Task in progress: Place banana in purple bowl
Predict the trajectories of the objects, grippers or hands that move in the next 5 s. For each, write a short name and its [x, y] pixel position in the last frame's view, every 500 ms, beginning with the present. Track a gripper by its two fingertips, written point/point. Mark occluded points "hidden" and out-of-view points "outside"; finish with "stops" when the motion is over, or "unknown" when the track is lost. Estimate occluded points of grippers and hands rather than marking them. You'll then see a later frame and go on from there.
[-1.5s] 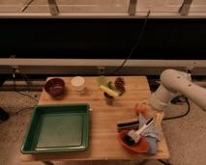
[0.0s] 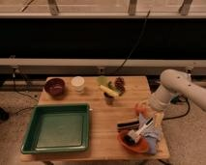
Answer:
robot's right gripper: [152, 129]/[137, 111] [152, 129]/[137, 111] [152, 129]/[137, 110] [146, 115]/[135, 96] [137, 104]/[129, 87] [127, 102]/[122, 84] [121, 102]/[117, 85] [116, 104]/[111, 87] [113, 104]/[108, 87] [110, 101]/[107, 91] [110, 96]/[109, 95]

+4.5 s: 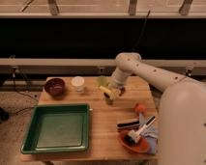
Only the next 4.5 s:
yellow banana: [108, 92] [107, 92] [104, 86] [103, 85] [98, 82] [84, 78] [69, 77] [58, 79] [54, 81] [53, 82]
robot's right gripper: [110, 101]/[107, 91] [110, 96]/[109, 95] [107, 90]/[107, 89] [106, 89]/[106, 88] [104, 86]/[103, 85] [88, 82]/[87, 81] [73, 80]/[73, 79] [63, 82]/[63, 81] [61, 86]/[57, 80] [60, 90]/[53, 76]

